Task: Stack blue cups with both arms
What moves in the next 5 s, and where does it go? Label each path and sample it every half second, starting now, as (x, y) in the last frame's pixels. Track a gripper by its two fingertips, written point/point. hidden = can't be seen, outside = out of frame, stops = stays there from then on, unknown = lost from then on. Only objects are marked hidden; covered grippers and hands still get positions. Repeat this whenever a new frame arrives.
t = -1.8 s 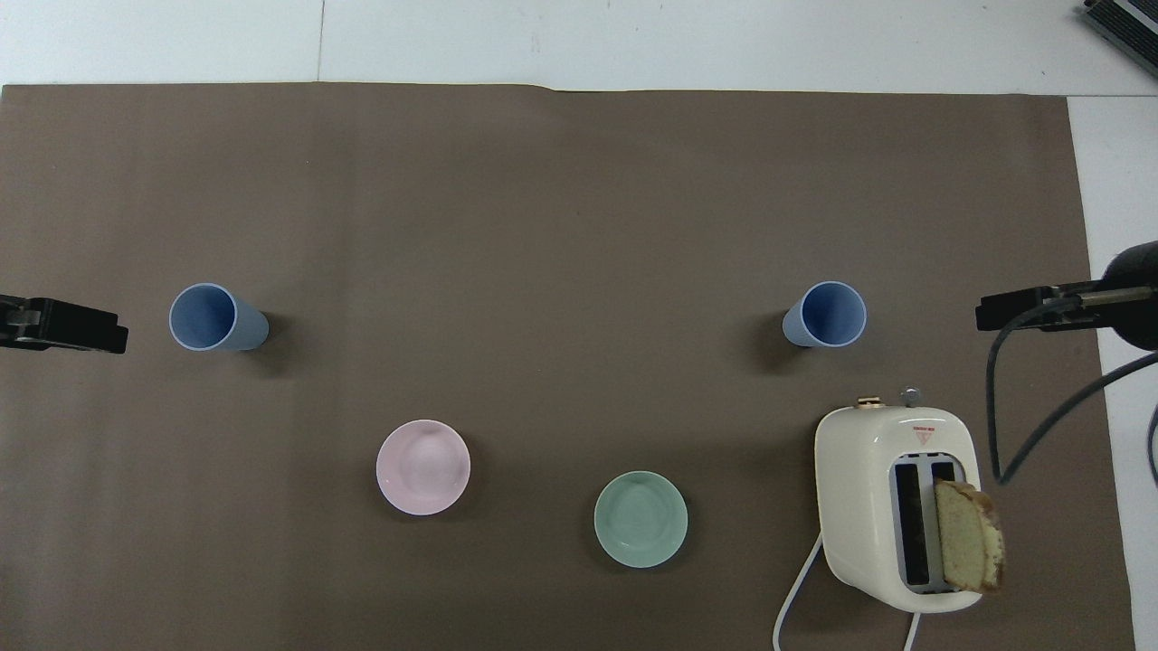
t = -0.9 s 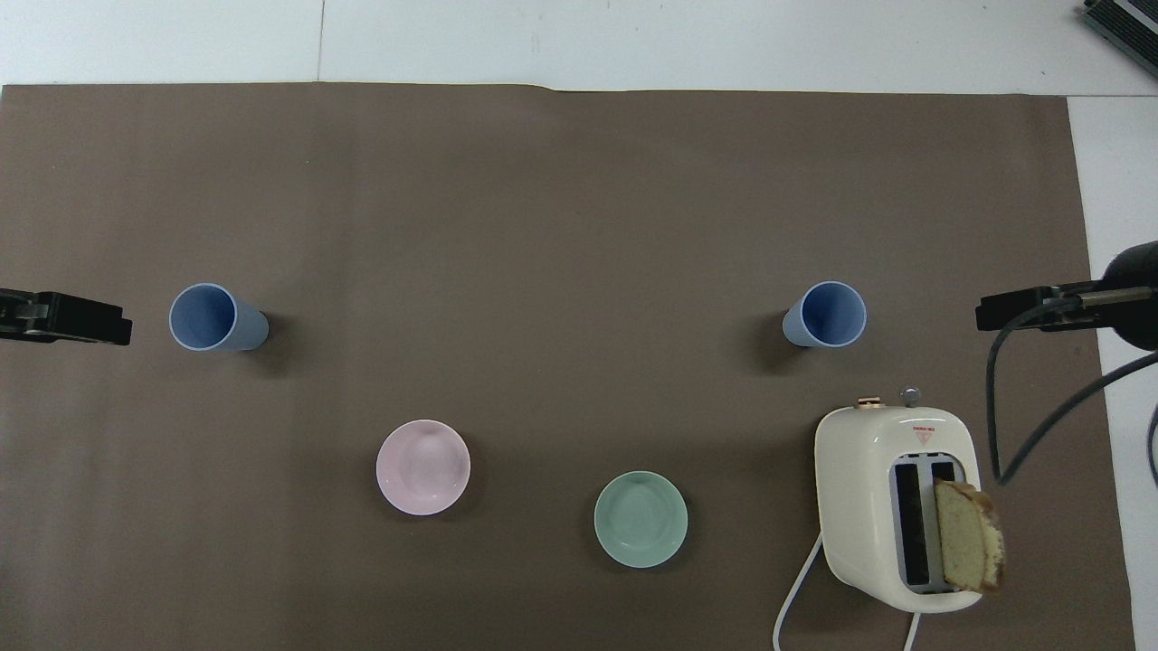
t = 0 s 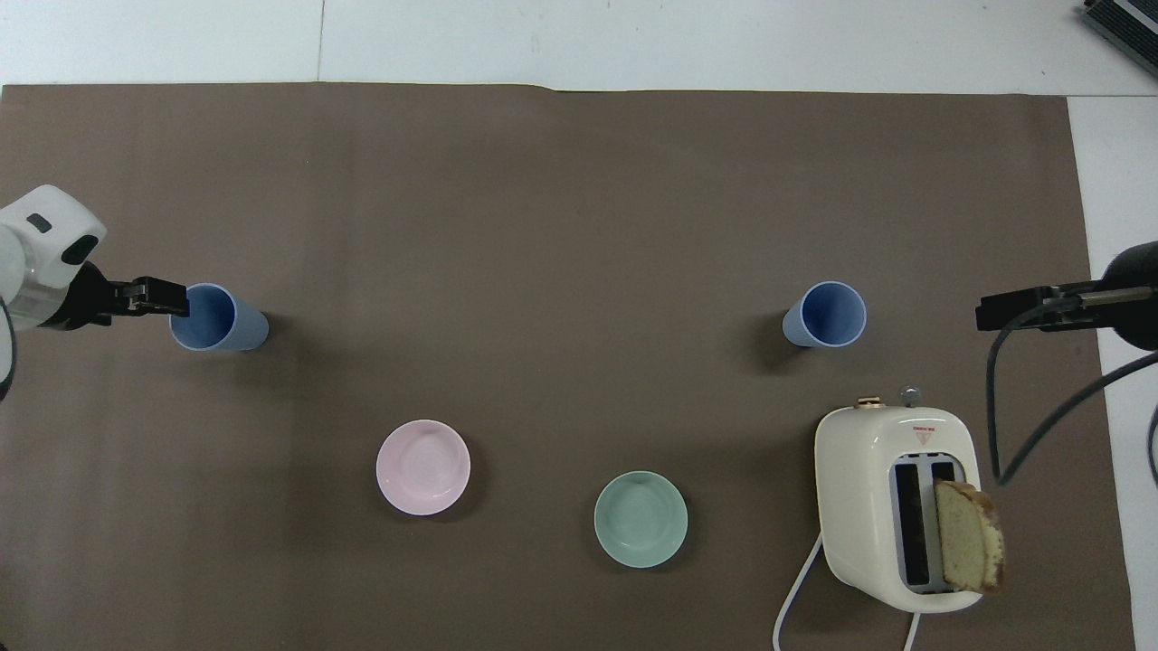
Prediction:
blue cup: (217, 318) (217, 318) (215, 294) (296, 259) (472, 274) (536, 299) (544, 309) stops
robot's left gripper: (172, 306)/(96, 315) (198, 318)/(142, 325) (177, 307)/(174, 307) (232, 244)/(228, 245) (443, 285)/(440, 286) (504, 305)/(501, 307) (515, 314)/(510, 316) (513, 290)/(467, 305) (381, 269)/(303, 284) (265, 295)/(183, 297) (205, 307)/(113, 297)
robot's right gripper: (1084, 312)/(985, 317) (1084, 312)/(985, 317) (1084, 312)/(985, 317) (1084, 312)/(985, 317) (1084, 312)/(985, 317) (1084, 312)/(985, 317) (1084, 312)/(985, 317) (1084, 312)/(986, 317) (1083, 314)/(986, 317) (984, 283)/(904, 286) (921, 280)/(850, 285)

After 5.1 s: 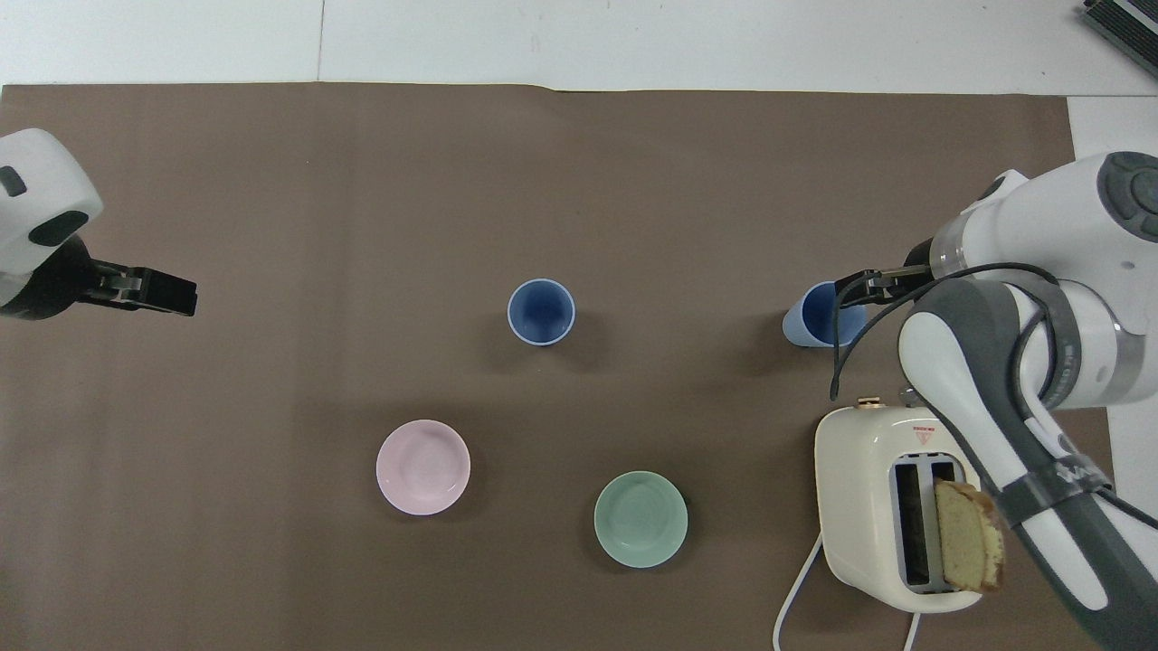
blue cup: (825, 315) (825, 315) (825, 315) (827, 315) (819, 293) (721, 296) (618, 319) (552, 324) (545, 319) (548, 308) (552, 302)
robot's left gripper: (185, 303)/(90, 293) (114, 318)/(15, 304) (91, 324)/outside (107, 322)/(1, 313) (104, 345)/outside (102, 344)/outside (102, 334)/outside (95, 333)/outside stops
robot's right gripper: (915, 291)/(845, 296) (904, 306)/(837, 311) (877, 311)/(835, 315) (854, 313)/(851, 313) (855, 291)/(852, 291) (762, 292)/(758, 292) (660, 318)/(656, 318) (586, 320)/(582, 321) (583, 315)/(580, 316) (586, 307)/(583, 307) (591, 302)/(587, 302)

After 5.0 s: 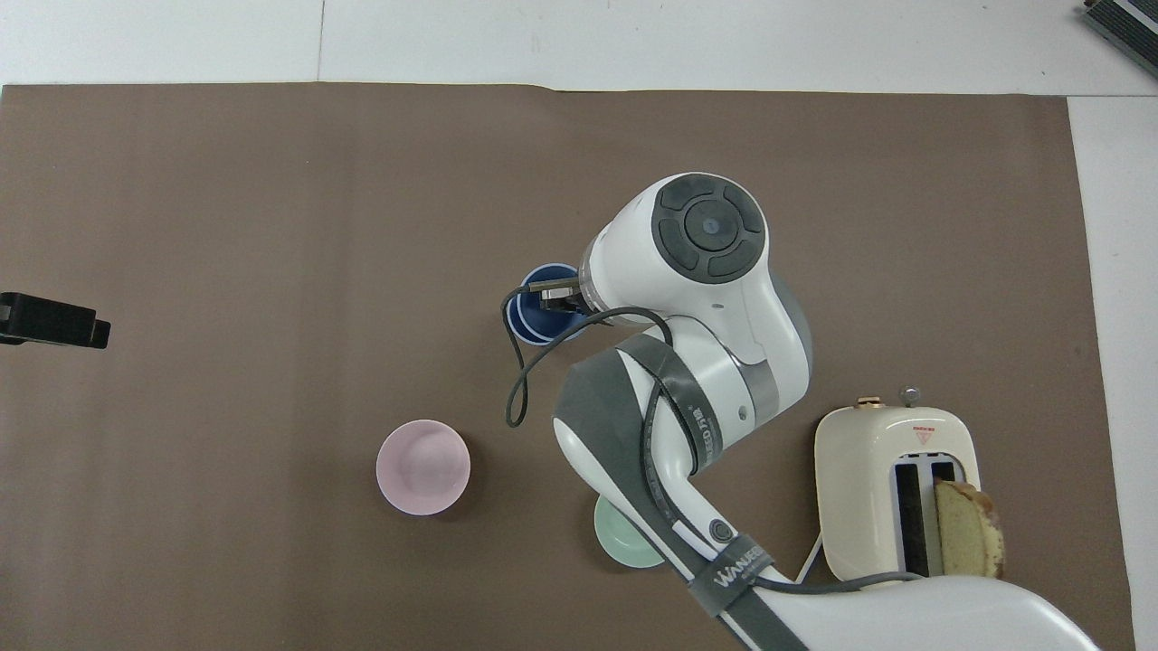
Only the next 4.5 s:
robot's right gripper: (591, 302)/(587, 302) (585, 306)/(581, 306) (582, 309)/(578, 310) (609, 308)/(553, 311) (659, 285)/(588, 287) (776, 259)/(697, 263) (914, 247)/(825, 258) (1010, 260)/(914, 273) (1045, 279)/(946, 289) (1050, 280)/(951, 290)

